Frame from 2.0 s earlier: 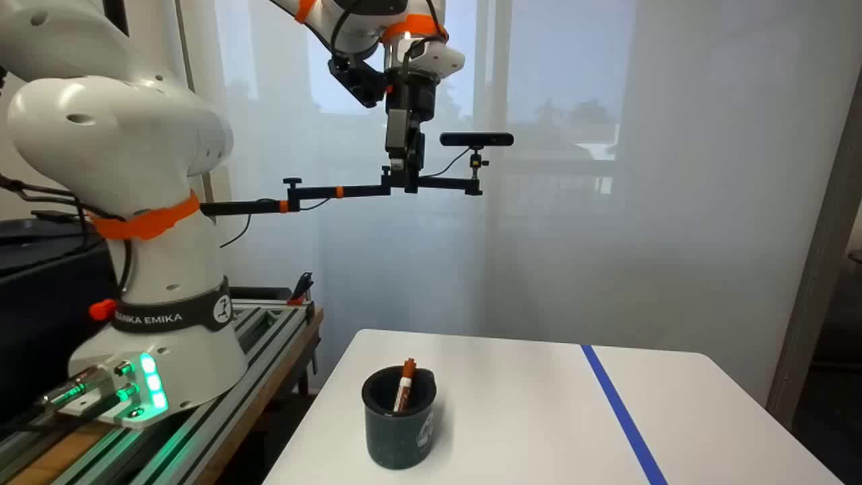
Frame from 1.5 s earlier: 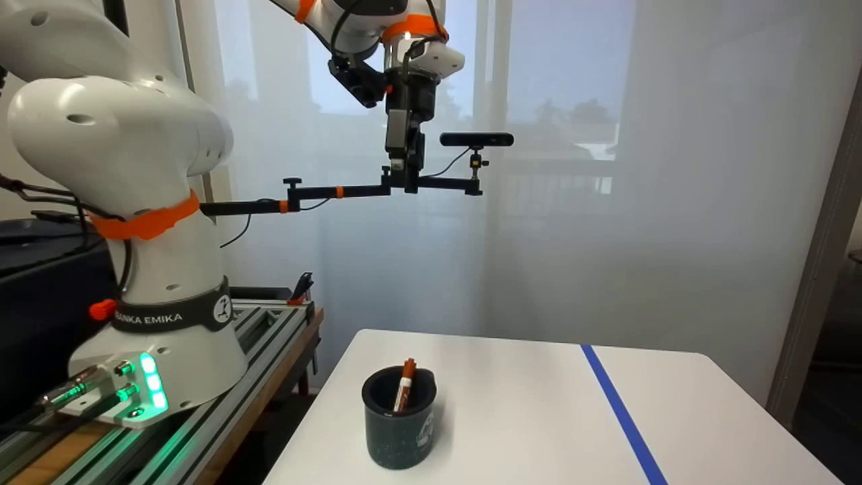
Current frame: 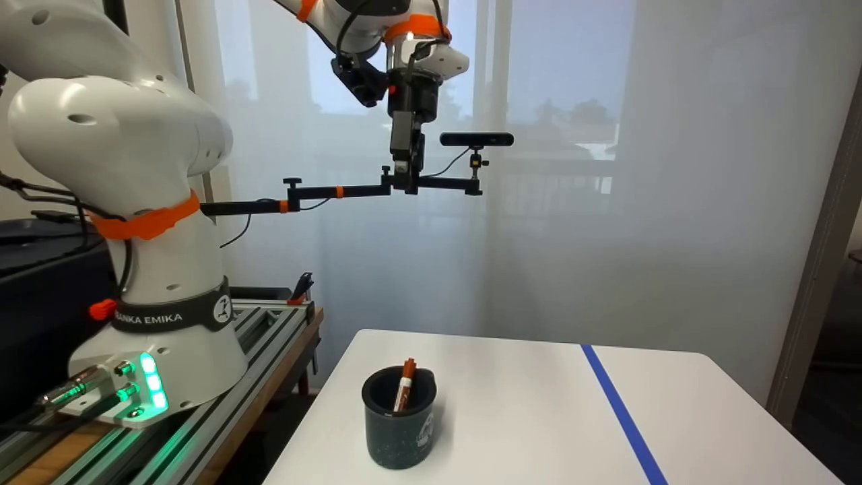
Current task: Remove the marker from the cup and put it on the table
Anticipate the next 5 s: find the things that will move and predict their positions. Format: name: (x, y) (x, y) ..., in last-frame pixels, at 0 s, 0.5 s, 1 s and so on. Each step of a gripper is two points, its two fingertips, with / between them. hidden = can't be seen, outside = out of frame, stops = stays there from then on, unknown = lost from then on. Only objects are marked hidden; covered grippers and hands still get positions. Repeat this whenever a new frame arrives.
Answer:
gripper: (403, 190)/(412, 195) (420, 223)/(409, 213) (414, 242)/(400, 225) (473, 219)/(439, 210) (501, 224)/(455, 212) (493, 284)/(448, 261) (476, 337)/(434, 307) (482, 332)/(438, 303) (486, 329)/(439, 302) (489, 335)/(439, 308) (471, 351)/(422, 321)

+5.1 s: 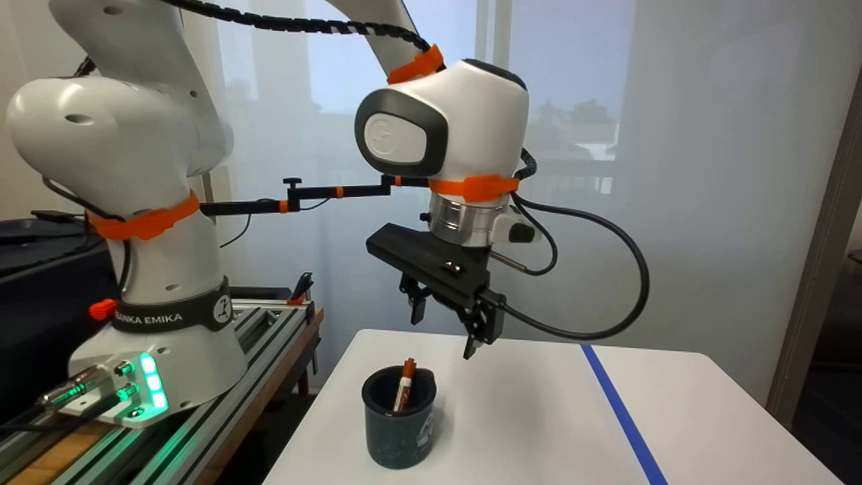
gripper: (467, 354)/(418, 324) (458, 350)/(410, 323) (453, 352)/(405, 325) (439, 366)/(393, 335) (425, 375)/(383, 344) (426, 376)/(385, 345) (437, 370)/(396, 339) (434, 359)/(395, 327) (424, 362)/(388, 328) (414, 374)/(379, 338) (413, 381)/(378, 344)

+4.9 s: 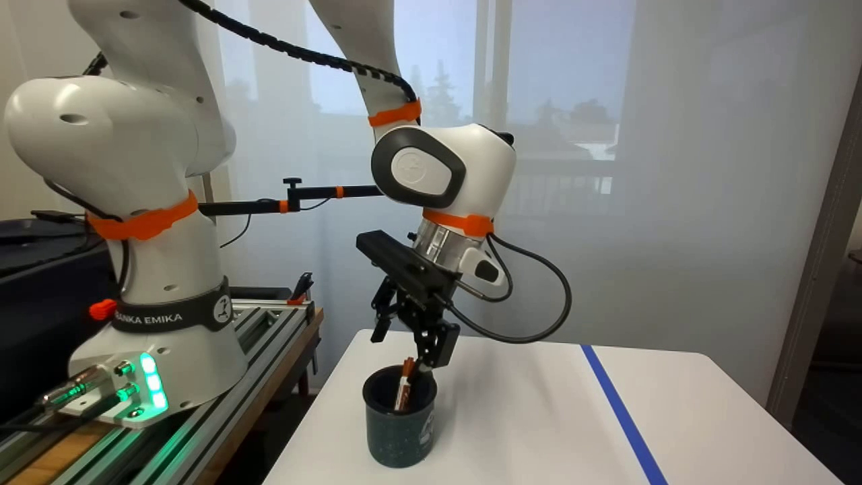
brown and white marker: (401, 399) (401, 399) (401, 399) (400, 399) (398, 398) (400, 397) (393, 395) (403, 368) (413, 338) (433, 304) (493, 319)
gripper: (412, 380)/(377, 344) (416, 384)/(381, 349) (416, 383)/(387, 354) (416, 381)/(393, 359) (412, 379)/(396, 363) (412, 377)/(400, 365) (416, 371)/(408, 363) (420, 368)/(413, 361) (437, 327)/(429, 322) (452, 270)/(442, 267) (510, 277)/(497, 276)

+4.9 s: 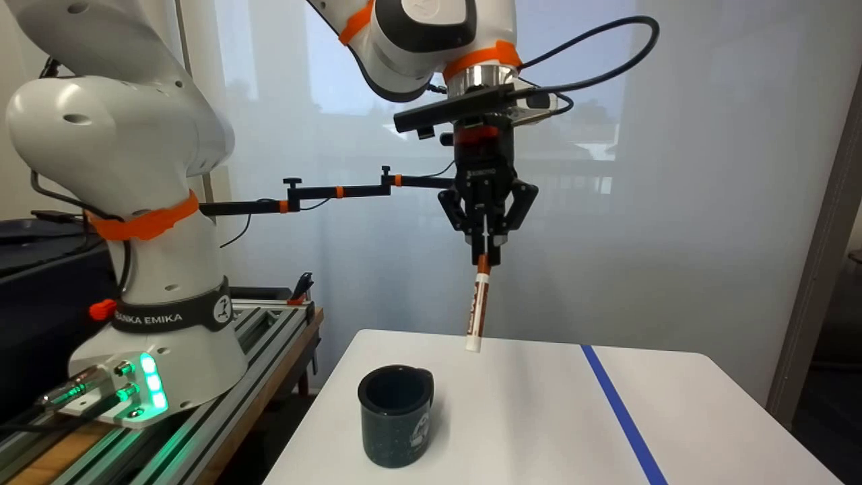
brown and white marker: (478, 303) (531, 360) (539, 403) (520, 425) (503, 444) (509, 452) (515, 454) (511, 452) stops
gripper: (493, 265)/(481, 265) (543, 324)/(530, 323) (550, 368)/(537, 366) (534, 391)/(522, 387) (528, 413)/(504, 404) (558, 400)/(504, 381) (553, 351)/(500, 332) (504, 306)/(469, 288) (472, 292)/(449, 274) stops

